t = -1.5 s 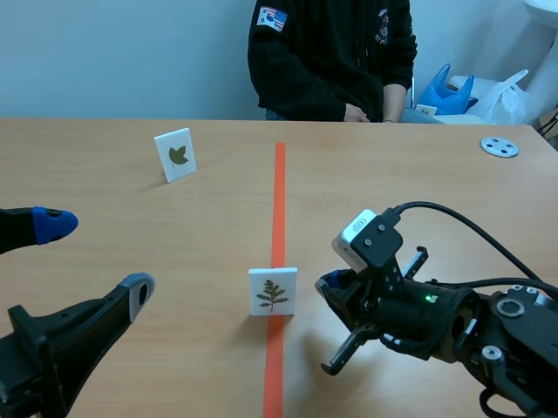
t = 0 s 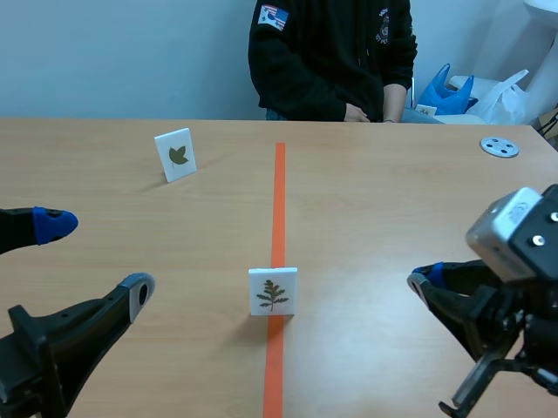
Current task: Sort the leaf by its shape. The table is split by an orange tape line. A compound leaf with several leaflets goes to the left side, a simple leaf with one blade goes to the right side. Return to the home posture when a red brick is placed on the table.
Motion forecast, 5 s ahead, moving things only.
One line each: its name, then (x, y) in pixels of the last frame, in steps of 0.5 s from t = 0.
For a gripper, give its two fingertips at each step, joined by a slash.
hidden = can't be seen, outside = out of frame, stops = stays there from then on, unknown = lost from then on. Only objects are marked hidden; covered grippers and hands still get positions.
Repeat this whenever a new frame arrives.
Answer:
white card with lobed oak leaf picture: (273, 292) (273, 292) (273, 292) (273, 292) (273, 292) (273, 292) (273, 292) (269, 293) (271, 291) (380, 186) (470, 176)
robot's right gripper: (415, 284)/(415, 284) (512, 247)/(512, 247) (551, 253)/outside (526, 240)/outside (425, 265)/(490, 228) (326, 294)/(375, 241) (248, 329)/(290, 271) (247, 316)/(265, 290) (263, 290)/(265, 287) (378, 172)/(381, 170) (472, 175)/(475, 175)

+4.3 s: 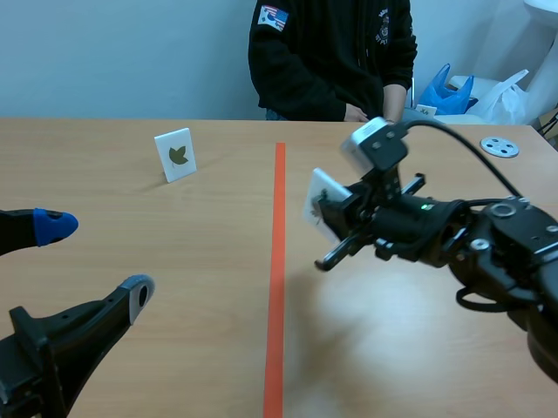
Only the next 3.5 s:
white card with lobed oak leaf picture: (329, 207) (457, 154) (491, 210) (500, 239) stops
robot's right gripper: (317, 206)/(320, 203) (449, 151)/(453, 150) (490, 209)/(494, 209) (484, 229)/(513, 233) (476, 206)/(545, 211) (489, 210)/outside (414, 233)/(498, 197) (336, 272)/(418, 229)

